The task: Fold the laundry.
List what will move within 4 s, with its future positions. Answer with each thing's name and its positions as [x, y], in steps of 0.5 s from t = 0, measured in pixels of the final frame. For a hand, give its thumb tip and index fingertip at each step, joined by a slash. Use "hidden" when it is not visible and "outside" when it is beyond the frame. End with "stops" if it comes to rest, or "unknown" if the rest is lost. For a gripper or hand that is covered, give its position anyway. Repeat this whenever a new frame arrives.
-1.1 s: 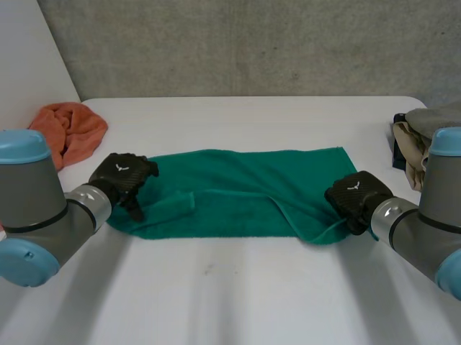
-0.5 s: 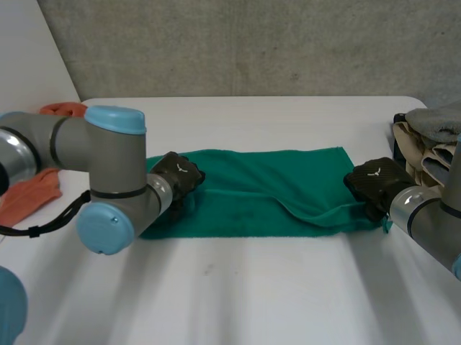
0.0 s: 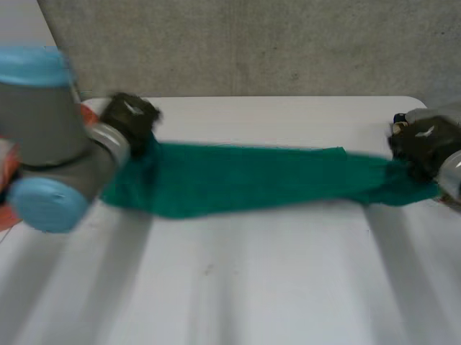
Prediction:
green towel: [259, 178] [265, 219] [266, 221] [266, 222] [273, 218] [279, 214] [276, 208] [269, 201] [248, 69]
left black-gloved robot hand: [146, 149]/[155, 132] [84, 199]/[89, 192] [127, 256]/[142, 231] [170, 313]/[196, 270] [176, 287]/[197, 250] [177, 255]/[193, 228] [149, 240]/[163, 216] [102, 223]/[112, 205] outside
right black-gloved robot hand: [412, 176]/[398, 160] [442, 198]/[419, 185] [425, 201]/[406, 187] [408, 205]/[393, 189] [401, 209]/[387, 193] [401, 210]/[386, 194] [413, 211]/[396, 195] [433, 212]/[412, 197] outside

